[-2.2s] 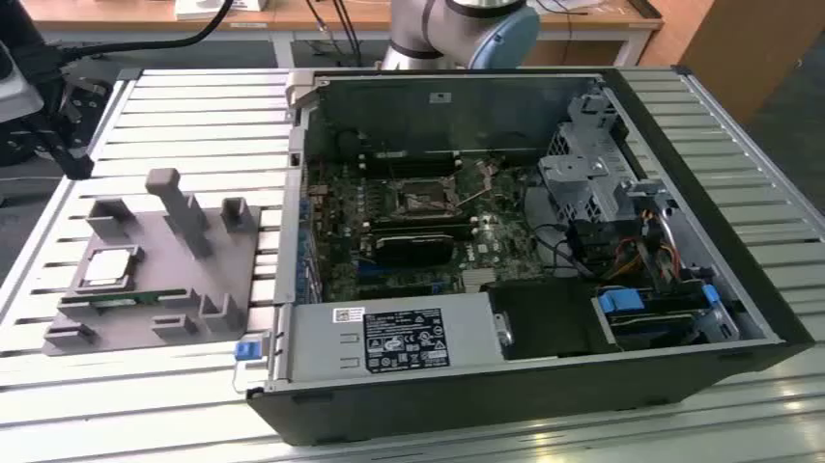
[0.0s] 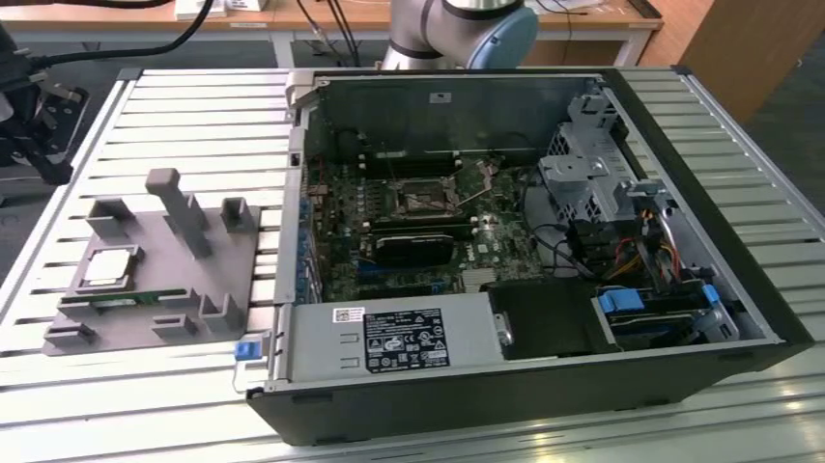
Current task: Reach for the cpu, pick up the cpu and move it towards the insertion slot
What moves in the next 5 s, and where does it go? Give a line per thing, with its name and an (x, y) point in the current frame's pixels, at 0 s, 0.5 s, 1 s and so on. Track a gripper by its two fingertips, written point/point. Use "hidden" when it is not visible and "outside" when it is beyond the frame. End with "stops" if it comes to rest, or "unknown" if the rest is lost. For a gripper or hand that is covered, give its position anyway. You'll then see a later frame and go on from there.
gripper: (67, 173)/(67, 173) (77, 176)/(61, 176) (89, 180)/(54, 182) (105, 186)/(44, 189) (111, 191)/(45, 195) (113, 195)/(48, 199) (115, 198)/(51, 202) (117, 201)/(53, 205) (119, 205)/(56, 209) (121, 208)/(59, 212) (124, 212)/(62, 216)

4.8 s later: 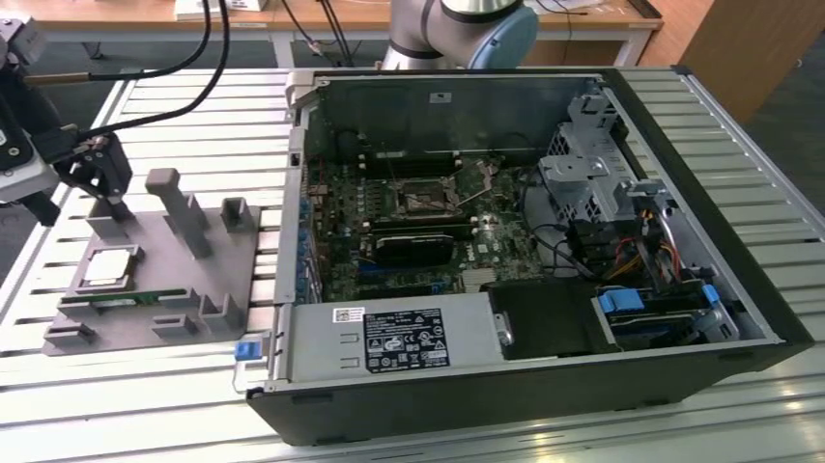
gripper: (123, 210)/(60, 214) (125, 214)/(63, 218) (125, 217)/(64, 221) (127, 220)/(66, 224) (126, 222)/(66, 226) (126, 224)/(66, 228) (126, 226)/(66, 230) stops

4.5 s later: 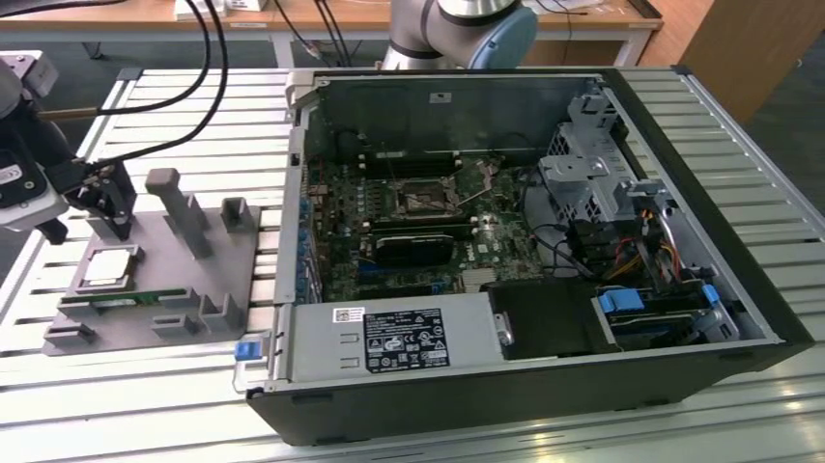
gripper: (127, 230)/(69, 234) (127, 232)/(68, 236) (127, 235)/(68, 239) (128, 238)/(70, 242) (130, 242)/(73, 246) (131, 244)/(75, 249) (131, 247)/(75, 252) (127, 250)/(71, 255) (130, 254)/(75, 258) stops

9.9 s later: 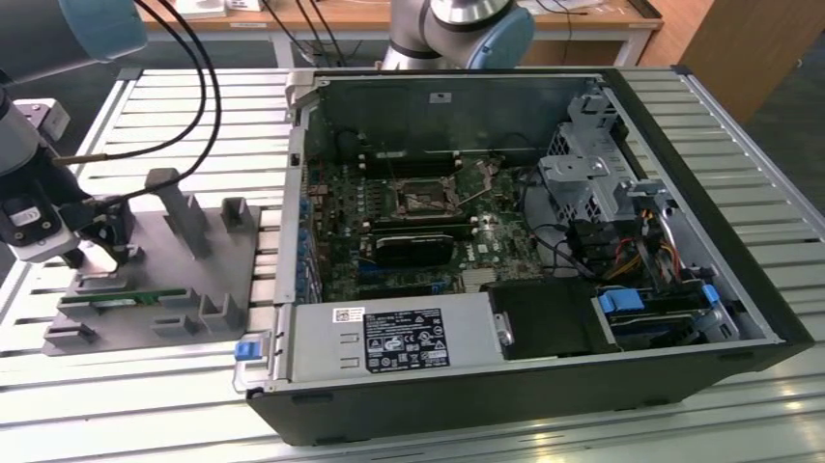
silver square CPU: (99, 258) (98, 257) (96, 256) (94, 254) (92, 253) (91, 251) (89, 250) (87, 248) stops
gripper: (125, 256)/(86, 259) (124, 255)/(85, 258) (123, 253)/(83, 256) (121, 251)/(81, 254) (120, 250)/(80, 253) (119, 249)/(79, 252) (118, 247)/(78, 250) (117, 246)/(76, 249) stops

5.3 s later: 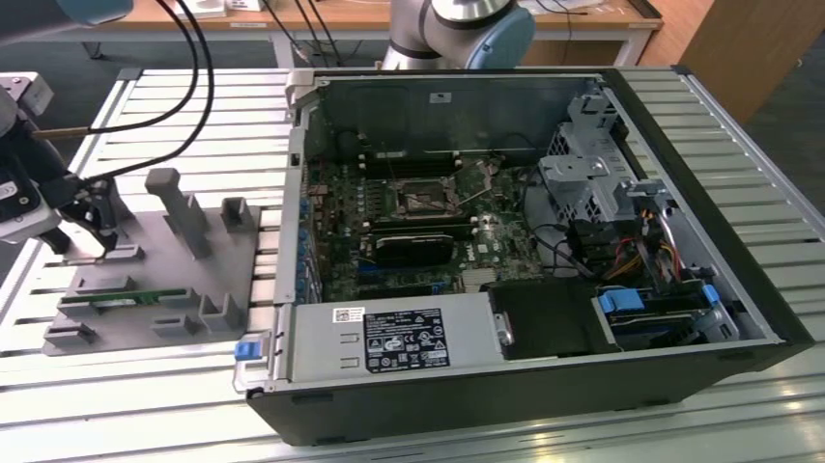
silver square CPU: (82, 243) (81, 241) (80, 240) (79, 238) (77, 237) (75, 234) (72, 231) (71, 228) (68, 225) (65, 221) (62, 217)
gripper: (114, 241)/(72, 244) (113, 240)/(71, 243) (112, 238)/(70, 241) (111, 237)/(69, 240) (110, 235)/(68, 238) (108, 233)/(66, 236) (106, 231)/(63, 234) (103, 228)/(60, 231) (100, 224)/(57, 227) (97, 220)/(53, 223) (94, 217)/(49, 220)

